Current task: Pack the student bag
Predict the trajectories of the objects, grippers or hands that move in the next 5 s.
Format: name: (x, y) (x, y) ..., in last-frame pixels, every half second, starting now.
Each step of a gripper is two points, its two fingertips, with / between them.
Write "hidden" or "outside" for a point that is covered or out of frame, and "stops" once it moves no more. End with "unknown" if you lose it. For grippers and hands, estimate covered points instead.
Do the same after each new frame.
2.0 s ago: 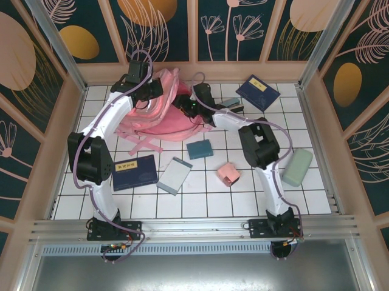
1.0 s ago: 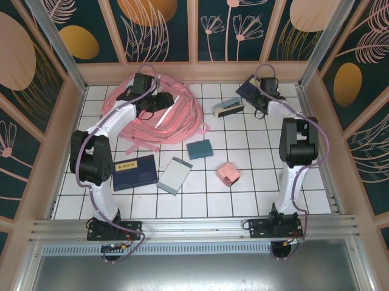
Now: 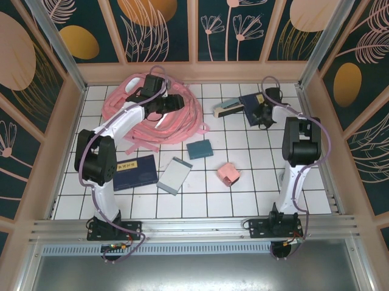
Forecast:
thin navy book with yellow label: (257, 109) (238, 132) (236, 132) (236, 133) (237, 133) (238, 131) (239, 118) (237, 102) (233, 105) (222, 111) (221, 110)
robot's left gripper: (173, 106)/(182, 104) (194, 118)/(202, 117) (215, 122)/(222, 121) (220, 131)/(227, 130) (222, 131)/(228, 131) (231, 136)/(232, 135) (232, 117)/(233, 116) (228, 108)/(229, 107) (218, 111)/(221, 109) (174, 105)/(183, 105) (172, 116)/(182, 118)
robot's right gripper: (258, 118)/(258, 118) (229, 136)/(230, 136) (236, 134)/(241, 138) (246, 135)/(254, 142) (245, 136)/(251, 141) (244, 135)/(250, 140) (243, 115)/(251, 125) (240, 102)/(242, 109) (238, 107)/(238, 108) (228, 110)/(228, 111) (226, 110)/(226, 111)

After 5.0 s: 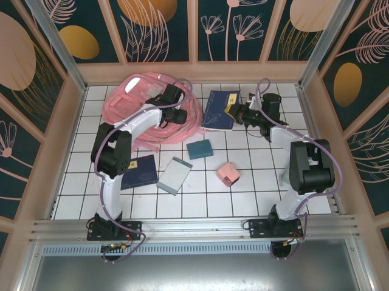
thin navy book with yellow label: (221, 110) (212, 112) (194, 99) (193, 104) hidden hidden hidden hidden hidden hidden hidden
robot's left gripper: (172, 116)/(182, 118) (174, 114)/(174, 114) (163, 92)/(163, 92) (155, 87)/(156, 87) (155, 82)/(155, 82) (159, 80)/(159, 79) (159, 80)/(160, 80) (160, 81)/(161, 81) (161, 84)/(161, 84) (163, 90)/(163, 90) (156, 106)/(163, 102)
robot's right gripper: (226, 110)/(226, 111) (217, 111)/(218, 112) (199, 102)/(199, 103) (198, 103)/(199, 104) (188, 98)/(188, 99) (167, 97)/(168, 98) (167, 100)/(172, 106) (170, 103)/(170, 103) (164, 105)/(167, 108) (186, 104)/(193, 110) (204, 107)/(221, 116)

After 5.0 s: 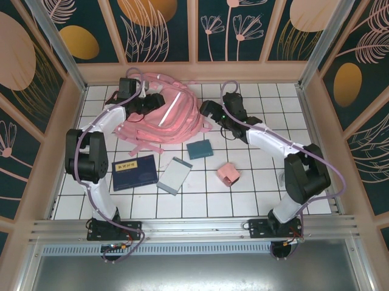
navy book with yellow label: (135, 173) (135, 173) (135, 173) (135, 173) (136, 174) (137, 173) (139, 168) (140, 165) (139, 163) (139, 161) (135, 160)
robot's left gripper: (156, 106)/(164, 102) (130, 129)/(143, 120) (118, 168)/(126, 156) (125, 189)/(130, 175) (126, 192)/(130, 180) (125, 189)/(132, 180) (126, 181)/(134, 172) (126, 177)/(133, 167) (127, 180)/(133, 170) (126, 165)/(131, 157) (134, 167)/(135, 165)
robot's right gripper: (204, 107)/(221, 116) (189, 117)/(207, 121) (165, 140)/(173, 139) (145, 158)/(148, 156) (151, 162)/(153, 161) (153, 172)/(155, 170) (152, 167)/(157, 164) (151, 160)/(157, 156) (150, 162)/(155, 160) (151, 162)/(156, 160) (149, 166)/(154, 163)

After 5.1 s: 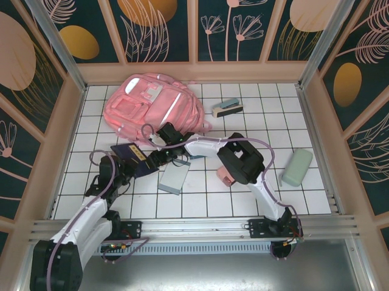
navy book with yellow label: (134, 160) (137, 138) (151, 126) (166, 115) (173, 110) (178, 108) (193, 105) (210, 103) (216, 104) (217, 105) (210, 106)
robot's left gripper: (133, 164)/(135, 163) (135, 143)/(136, 142) (155, 126)/(156, 126) (165, 121)/(166, 120) (168, 111)/(169, 110) (172, 113)/(173, 112) (172, 106)/(179, 102) (167, 107)/(176, 105) (173, 115)/(183, 116) (175, 117)/(176, 117) (170, 99)/(171, 99)
robot's right gripper: (149, 165)/(155, 163) (164, 133)/(173, 132) (170, 117)/(177, 121) (178, 113)/(180, 118) (180, 112)/(181, 118) (190, 111)/(190, 111) (200, 107)/(200, 107) (219, 106)/(219, 107) (227, 108)/(228, 108) (227, 108)/(227, 108) (219, 109)/(219, 109)

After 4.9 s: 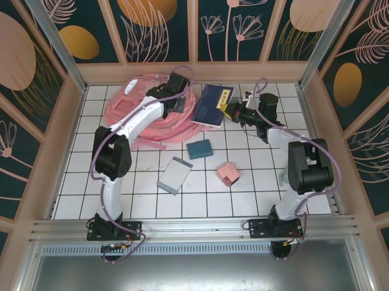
navy book with yellow label: (213, 105) (188, 106) hidden hidden hidden hidden hidden hidden hidden hidden hidden
robot's left gripper: (172, 104)/(172, 104) (157, 83)/(158, 83) (162, 83)/(163, 83) (157, 79)/(158, 79) (154, 81)/(155, 81) (151, 90)/(152, 90) (154, 100)/(154, 100) (150, 105)/(158, 103) (149, 122)/(159, 119) (160, 162)/(169, 161) (162, 175)/(170, 174)
robot's right gripper: (222, 109)/(222, 109) (198, 108)/(198, 108) (172, 101)/(172, 101) (161, 97)/(163, 102) (168, 94)/(175, 101) (196, 101)/(204, 108) (211, 108)/(220, 114) (212, 116)/(222, 122) (209, 121)/(220, 125) (203, 125)/(213, 129) (192, 139)/(201, 140)

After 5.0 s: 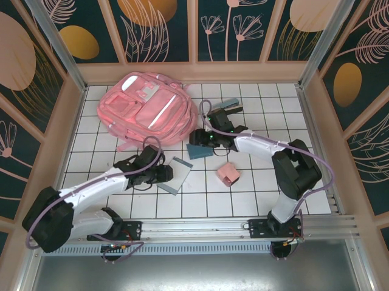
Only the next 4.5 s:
white notepad with grey edges: (174, 176) (174, 176) (174, 176) (177, 174) (177, 173) (180, 168) (183, 161) (188, 153) (201, 141) (213, 128)
robot's left gripper: (162, 175)/(170, 174) (162, 190)/(170, 186) (163, 192)/(169, 188) (161, 186)/(166, 184) (163, 186)/(167, 183) (162, 186)/(167, 184) (164, 183)/(168, 181) (165, 162)/(173, 160) (165, 117)/(173, 117) (167, 110)/(175, 112)
robot's right gripper: (191, 139)/(201, 140) (182, 160)/(191, 158) (180, 162)/(190, 159) (181, 163)/(192, 160) (181, 164)/(189, 162) (181, 158)/(187, 158) (182, 165)/(184, 165) (194, 147)/(196, 147) (216, 130)/(218, 131) (221, 125)/(222, 126)

